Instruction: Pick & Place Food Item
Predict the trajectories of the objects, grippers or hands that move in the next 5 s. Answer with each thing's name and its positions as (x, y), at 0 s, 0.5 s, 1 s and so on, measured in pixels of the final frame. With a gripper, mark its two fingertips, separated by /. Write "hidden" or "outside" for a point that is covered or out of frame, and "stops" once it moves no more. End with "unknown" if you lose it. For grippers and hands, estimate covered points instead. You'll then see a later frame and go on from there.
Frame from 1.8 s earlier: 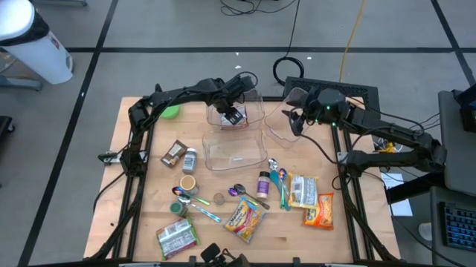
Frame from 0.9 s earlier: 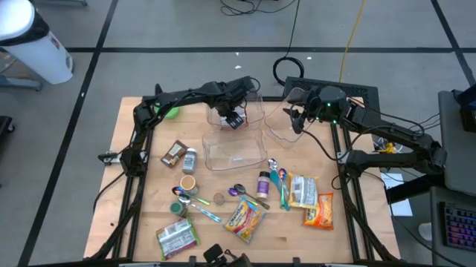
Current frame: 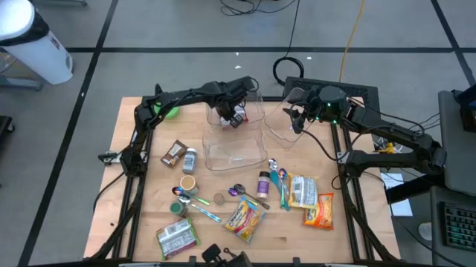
red snack bag: (234, 115) (242, 111) (261, 100) (274, 94) (279, 95) (280, 97) (282, 108) (289, 125) (272, 132) (264, 140) (262, 150)
robot's left gripper: (229, 117)/(229, 118) (239, 108)/(239, 108) (251, 95)/(251, 95) (265, 94)/(265, 94) (270, 95)/(270, 95) (270, 95)/(270, 95) (267, 91)/(271, 95) (267, 87)/(271, 95) (266, 96)/(269, 101) (263, 105)/(264, 113) (269, 125)/(267, 134)
robot's right gripper: (283, 109)/(287, 102) (283, 109)/(287, 102) (281, 110)/(284, 104) (286, 99)/(290, 95) (282, 101)/(285, 99) (283, 101)/(283, 101) (283, 103)/(283, 103) (288, 119)/(288, 119) (272, 127)/(272, 127) (262, 134)/(262, 134) (264, 144)/(264, 144)

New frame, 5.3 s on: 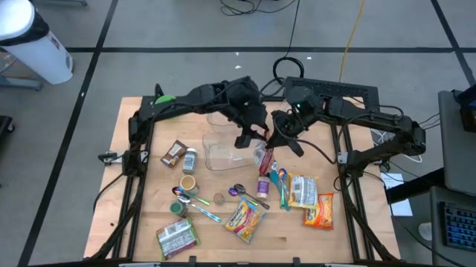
red snack bag: (264, 157) (264, 159) (264, 160) (264, 162) (262, 160) (261, 156) (242, 148) (234, 152) stops
robot's left gripper: (267, 130)/(264, 139) (265, 134)/(262, 144) (265, 135)/(262, 144) (264, 139)/(263, 140) (263, 138)/(263, 139) (262, 135)/(262, 135) (255, 121)/(255, 121) (253, 117)/(253, 118) (224, 118)/(225, 124) (216, 132)/(226, 142) (215, 151)/(229, 158)
robot's right gripper: (266, 149)/(266, 149) (266, 154)/(266, 154) (266, 155)/(266, 155) (266, 154)/(266, 154) (265, 152)/(265, 152) (265, 149)/(264, 146) (265, 141)/(263, 134) (265, 135)/(264, 128) (267, 136)/(265, 129) (269, 143)/(267, 135) (275, 145)/(273, 138)

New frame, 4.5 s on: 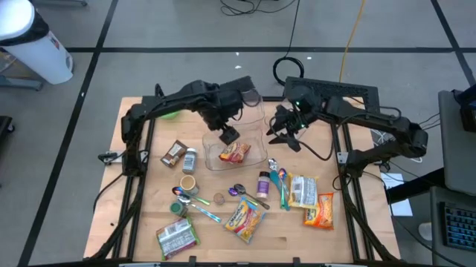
red snack bag: (234, 152) (234, 152) (234, 152) (234, 152) (234, 152) (234, 152) (235, 152) (243, 148) (251, 145) (257, 148) (262, 152)
robot's left gripper: (216, 132)/(226, 142) (215, 151)/(229, 158) (223, 145)/(229, 158) (226, 152)/(226, 163) (228, 157)/(227, 167) (227, 153)/(227, 164) (225, 153)/(225, 154) (233, 147)/(233, 147) (239, 136)/(239, 136) (253, 133)/(253, 133) (260, 148)/(260, 149)
robot's right gripper: (269, 143)/(267, 135) (275, 145)/(273, 138) (278, 148)/(276, 140) (278, 148)/(276, 140) (278, 148)/(276, 140) (278, 148)/(276, 140) (278, 147)/(276, 140) (277, 143)/(275, 135) (278, 144)/(275, 136) (276, 145)/(272, 138) (276, 141)/(271, 134)

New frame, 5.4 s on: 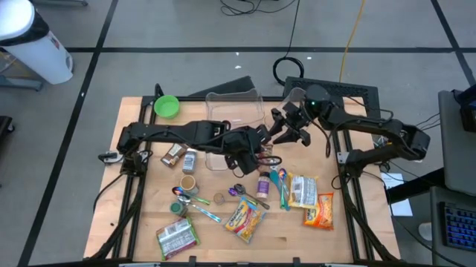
red snack bag: (265, 156) (264, 157) (265, 159) (268, 159) (268, 159) (266, 151) (265, 143) (264, 138) (263, 134) stops
robot's left gripper: (264, 150)/(264, 150) (265, 149)/(265, 149) (267, 149)/(266, 149) (268, 149)/(268, 149) (269, 147)/(269, 148) (273, 145)/(271, 148) (268, 133)/(267, 140) (265, 127)/(267, 133) (258, 121)/(261, 127) (256, 123)/(259, 128) (258, 118)/(260, 124)
robot's right gripper: (272, 142)/(266, 137) (267, 148)/(261, 143) (264, 142)/(260, 140) (265, 145)/(264, 144) (266, 146)/(266, 146) (267, 141)/(267, 141) (267, 135)/(267, 135) (265, 122)/(265, 122) (265, 122)/(265, 122) (266, 116)/(266, 116) (266, 118)/(266, 118)

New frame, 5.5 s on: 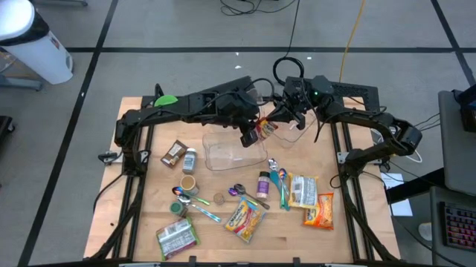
red snack bag: (264, 130) (262, 130) (261, 130) (260, 130) (247, 116) (235, 101) (231, 96) (222, 103) (225, 105) (229, 108) (227, 114)
robot's left gripper: (258, 119)/(260, 124) (255, 121)/(257, 125) (256, 125)/(257, 125) (255, 120)/(255, 120) (237, 94)/(237, 94) (232, 91)/(232, 91) (222, 90)/(222, 90) (219, 95)/(219, 95) (225, 98)/(225, 98) (228, 102)/(228, 102) (225, 109)/(225, 109)
robot's right gripper: (266, 118)/(266, 118) (267, 117)/(267, 117) (267, 118)/(266, 117) (272, 106)/(268, 102) (277, 102)/(272, 98) (286, 92)/(283, 88) (292, 91)/(290, 87) (290, 86)/(290, 81) stops

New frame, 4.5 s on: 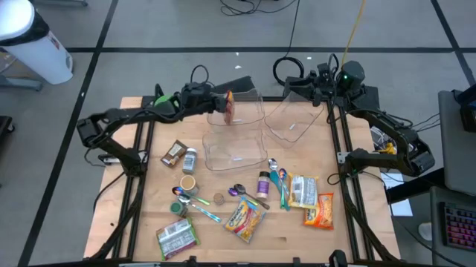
red snack bag: (229, 108) (227, 114) (224, 116) (218, 116) (216, 117) stops
robot's left gripper: (228, 102)/(228, 102) (225, 109)/(225, 109) (221, 112)/(221, 112) (212, 112)/(212, 112) (209, 113)/(209, 113) (207, 113)/(211, 113) (204, 108)/(209, 109) (195, 93)/(198, 93) (192, 71)/(192, 71) (183, 69)/(181, 71) (178, 105)/(176, 109)
robot's right gripper: (290, 87)/(290, 83) (290, 87)/(289, 84) (290, 88)/(289, 84) (289, 87)/(289, 83) (283, 92)/(282, 89) (283, 93)/(282, 89) (283, 93)/(282, 89) (283, 93)/(282, 89) (278, 94)/(278, 91) (272, 105)/(271, 101) (259, 120)/(258, 115)

